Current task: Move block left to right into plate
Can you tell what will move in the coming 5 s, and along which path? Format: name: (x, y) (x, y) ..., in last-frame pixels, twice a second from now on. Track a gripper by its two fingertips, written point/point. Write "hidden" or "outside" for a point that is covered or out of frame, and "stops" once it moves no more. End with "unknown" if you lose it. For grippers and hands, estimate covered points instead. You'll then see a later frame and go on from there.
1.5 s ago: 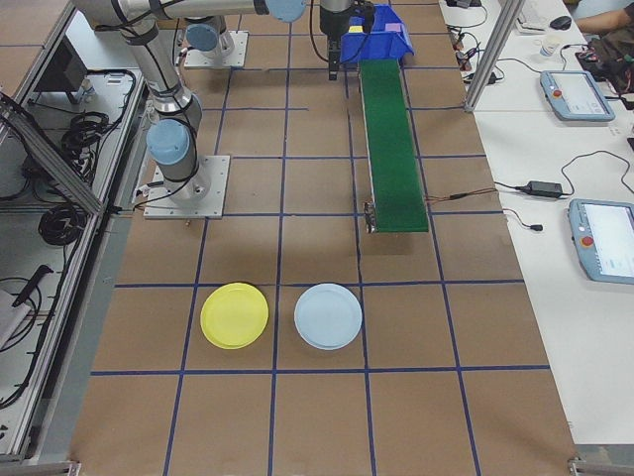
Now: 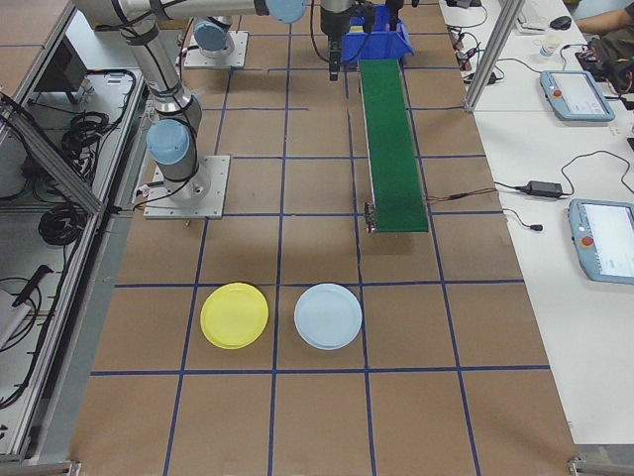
purple block: (392, 31) (393, 24) (393, 26) (388, 46) (383, 65) (384, 71) (384, 77) (385, 83) (386, 87) hidden hidden
yellow block: (357, 33) (357, 33) (357, 33) (357, 33) (357, 33) (357, 33) (357, 33) (357, 33) (357, 32) (360, 27) (364, 21)
robot's left gripper: (396, 30)/(395, 41) (396, 36)/(396, 43) (400, 15)/(400, 23) (395, 24)/(395, 31) (387, 61)/(386, 75) (391, 45)/(389, 59) (386, 9)/(387, 23) (370, 1)/(369, 14) (362, 15)/(360, 28) (359, 33)/(358, 44) (360, 39)/(359, 46)
robot's right gripper: (334, 59)/(334, 80) (335, 59)/(334, 80) (335, 60)/(334, 80) (335, 60)/(334, 80) (335, 60)/(335, 80) (335, 60)/(335, 80) (335, 60)/(335, 80) (336, 59)/(336, 80) (342, 59)/(341, 82) (365, 71)/(365, 97) (387, 115)/(388, 144)

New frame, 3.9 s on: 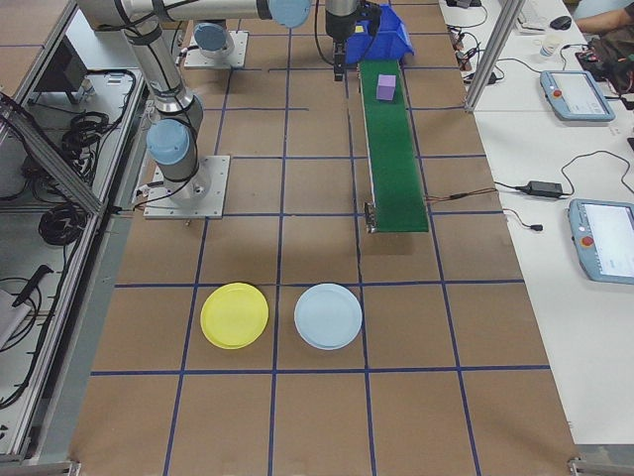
purple block: (386, 87) hidden hidden hidden hidden hidden hidden hidden hidden (394, 152) (395, 155)
yellow block: (357, 33) (360, 28) (363, 22) (366, 17) (370, 31) (374, 46) (378, 60) (379, 67) (380, 73) (381, 79) (382, 85)
robot's left gripper: (363, 12)/(361, 24) (360, 30)/(358, 42) (359, 40)/(358, 47) (370, 19)/(370, 26) (384, 18)/(384, 26) (383, 58)/(382, 66) (383, 55)/(381, 69) (387, 44)/(384, 60) outside/(362, 9) outside outside
robot's right gripper: (340, 59)/(340, 81) (359, 68)/(359, 93) (384, 105)/(385, 134) (403, 145)/(404, 173) (403, 159)/(405, 186) (399, 162)/(401, 189) (400, 162)/(400, 189) (406, 159)/(405, 186) stops

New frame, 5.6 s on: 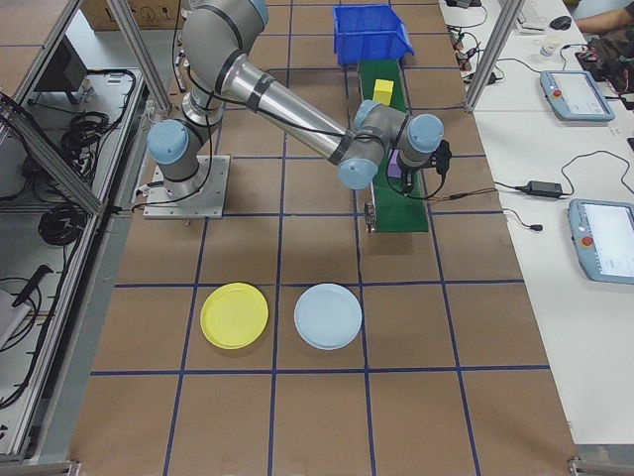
purple block: (397, 164) (398, 171) (399, 179) (400, 185) (403, 189) (387, 215) (355, 258) (324, 301) (325, 307) (326, 313) (327, 316)
yellow block: (382, 92) (384, 98) (385, 104) (386, 110) (387, 116) (388, 123) (389, 131) (389, 138) (391, 146) (392, 153) hidden
robot's right gripper: (405, 158)/(405, 186) (405, 159)/(404, 186) (404, 160)/(403, 188) (401, 170)/(401, 191) (406, 182)/(406, 193) (404, 188)/(406, 197) (375, 235)/(377, 246) (323, 286)/(325, 300) (321, 288)/(325, 320) (326, 288)/(329, 322) (355, 248)/(360, 280)

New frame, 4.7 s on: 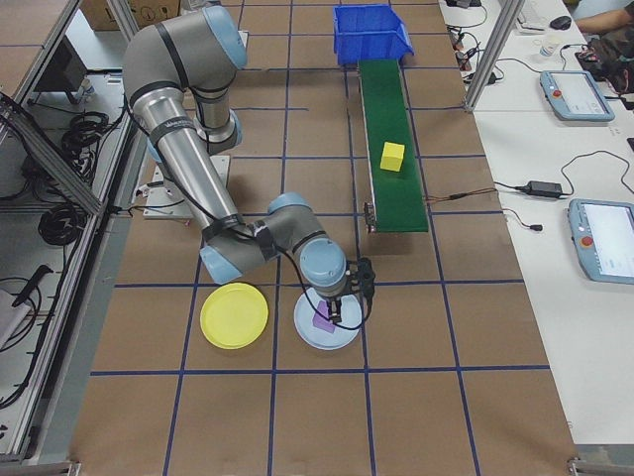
yellow block: (392, 157) hidden hidden hidden hidden (392, 195) (371, 201) (331, 230) (289, 263) (247, 296) (236, 302)
robot's right gripper: (335, 277)/(338, 311) (373, 214)/(378, 243) (392, 171)/(388, 198) (401, 165)/(394, 192) (402, 178)/(397, 196) (393, 190)/(391, 198) (371, 198)/(371, 206) (310, 250)/(311, 259) (254, 289)/(253, 299) (247, 289)/(242, 315) (246, 286)/(241, 319)

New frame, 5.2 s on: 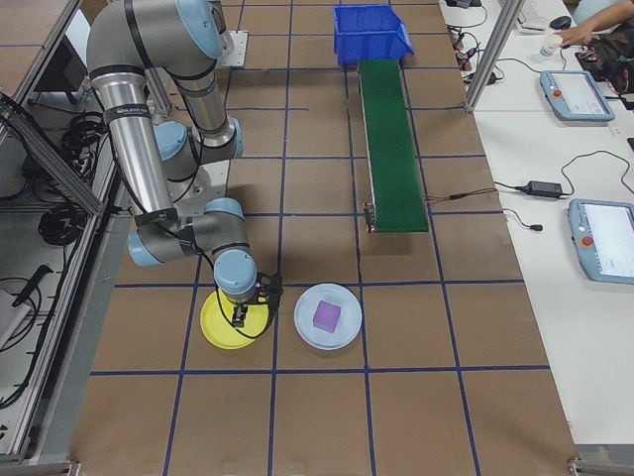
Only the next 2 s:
robot's right gripper: (247, 285)/(242, 318) (293, 248)/(293, 279) (342, 153)/(346, 177) (343, 62)/(345, 82) (339, 45)/(339, 65)

